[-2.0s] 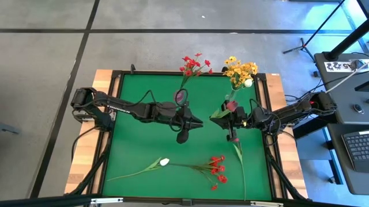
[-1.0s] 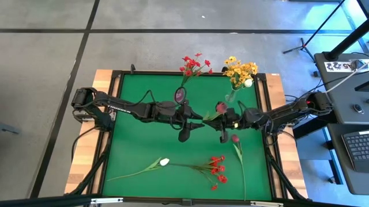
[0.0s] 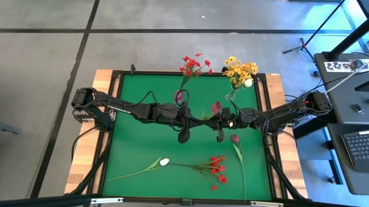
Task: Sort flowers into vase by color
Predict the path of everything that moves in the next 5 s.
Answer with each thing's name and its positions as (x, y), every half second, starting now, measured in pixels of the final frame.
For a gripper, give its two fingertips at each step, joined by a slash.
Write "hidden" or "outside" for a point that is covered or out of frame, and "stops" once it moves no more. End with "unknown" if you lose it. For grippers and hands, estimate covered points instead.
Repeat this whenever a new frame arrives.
dark red tulip: (205, 118) (204, 116) (198, 104) (188, 92) (181, 85) (180, 78) (178, 68) (179, 69) (180, 71) (180, 78) (184, 76)
robot's left gripper: (202, 122)/(202, 123) (201, 118)/(202, 118) (198, 105)/(198, 105) (189, 96)/(189, 96) (184, 89)/(184, 89) (184, 83)/(184, 83) (182, 72)/(182, 72) (183, 73)/(183, 73) (183, 75)/(183, 76) (183, 80)/(184, 82) (175, 82)/(178, 86)
robot's right gripper: (199, 122)/(199, 122) (202, 126)/(201, 119) (213, 129)/(212, 117) (217, 131)/(217, 120) (218, 129)/(218, 119) (219, 129)/(220, 120) stops

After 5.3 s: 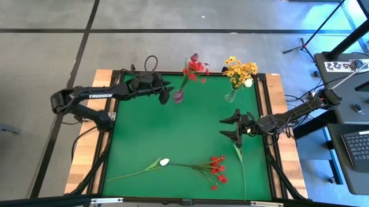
dark red tulip: (240, 160) (240, 160) (240, 160) (240, 160) (240, 160) (240, 160) (240, 160) (242, 160) (243, 160) (243, 154) (239, 141)
robot's left gripper: (171, 84)/(174, 88) (175, 115)/(175, 122) (171, 127)/(171, 134) (171, 126)/(172, 133) (172, 125)/(172, 132) (172, 125)/(172, 132) (172, 125)/(172, 132) (172, 125)/(172, 132) (172, 124)/(172, 131) (172, 123)/(173, 130) (174, 120)/(175, 127)
robot's right gripper: (220, 132)/(220, 122) (220, 135)/(219, 125) (225, 142)/(227, 135) (232, 162)/(236, 156) (237, 165)/(242, 160) (236, 160)/(243, 156) (236, 160)/(243, 155) (239, 157)/(243, 155) (241, 155)/(242, 155) (237, 153)/(237, 153) (228, 144)/(229, 144)

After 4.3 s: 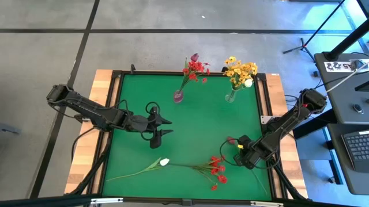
dark red tulip: (244, 160) (240, 146) (236, 132) (232, 118) (211, 117) (202, 118) (202, 118) (198, 120) (195, 121) stops
robot's left gripper: (172, 124)/(173, 131) (173, 123)/(174, 130) (178, 120)/(179, 126) (191, 121)/(191, 127) (193, 121)/(193, 128) (193, 118)/(193, 125) (193, 122)/(193, 129) (193, 119)/(193, 128) (193, 119)/(193, 127) (193, 120)/(193, 127) (193, 122)/(193, 125)
robot's right gripper: (241, 155)/(241, 155) (232, 148)/(232, 148) (225, 135)/(226, 135) (229, 118)/(229, 118) (208, 118)/(208, 117) (199, 120)/(199, 119) (199, 120)/(199, 119) (196, 119)/(196, 119) (192, 122)/(192, 122) stops

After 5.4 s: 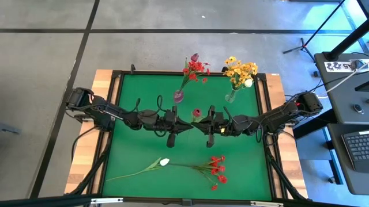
dark red tulip: (194, 122) (193, 118) (192, 113) (188, 100) (181, 74) (179, 69) (181, 70) (182, 73) (184, 75) (186, 77) (189, 78)
robot's left gripper: (193, 126)/(193, 126) (193, 125)/(193, 126) (192, 119)/(192, 119) (189, 103)/(189, 103) (180, 77)/(180, 77) (178, 72)/(178, 72) (180, 74)/(180, 74) (180, 75)/(180, 75) (182, 77)/(182, 77) (181, 78)/(182, 80) (180, 79)/(184, 85)
robot's right gripper: (191, 124)/(192, 123) (193, 130)/(193, 122) (203, 128)/(203, 118) (207, 127)/(209, 118) (210, 133)/(212, 124) (213, 133)/(215, 125) (211, 134)/(214, 125) (210, 131)/(214, 123) stops

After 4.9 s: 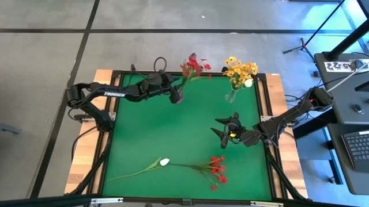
white tulip: (145, 170) (145, 170) (145, 170) (145, 170) (145, 170) (145, 170) (145, 169) (144, 165) (146, 159) (157, 157) (174, 153)
robot's left gripper: (180, 79)/(184, 85) (180, 77)/(185, 84) (177, 114)/(177, 122) (162, 140)/(161, 149) (152, 154)/(152, 163) (147, 165)/(147, 173) (141, 165)/(143, 173) (141, 161)/(142, 167) (144, 160)/(144, 161) (154, 152)/(154, 152) (179, 153)/(179, 153)
robot's right gripper: (211, 128)/(215, 120) (211, 129)/(215, 121) (211, 130)/(215, 121) (215, 132)/(219, 123) (228, 136)/(231, 127) (228, 137)/(231, 128) (226, 139)/(229, 131) (223, 142)/(227, 134) stops

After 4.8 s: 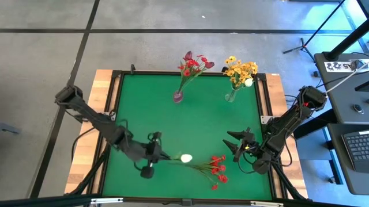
white tulip: (170, 158) (181, 146) (192, 135) (197, 131) (199, 131) (200, 131) (212, 121) (227, 108) (236, 97) (245, 86) (245, 85)
robot's left gripper: (170, 159)/(170, 159) (187, 139)/(187, 139) (192, 137)/(192, 137) (197, 134)/(197, 134) (198, 135)/(197, 135) (198, 132)/(198, 132) (193, 126)/(192, 132) (178, 126)/(178, 134) (172, 125)/(171, 132) (172, 124)/(172, 131) (173, 121)/(173, 128)
robot's right gripper: (223, 141)/(227, 133) (213, 139)/(216, 131) (202, 134)/(203, 124) (192, 139)/(193, 128) (192, 135)/(192, 130) (192, 132)/(192, 131) (196, 126)/(196, 126) (221, 111)/(221, 111) (240, 99)/(240, 99) (250, 87)/(250, 87) (241, 87)/(241, 87)

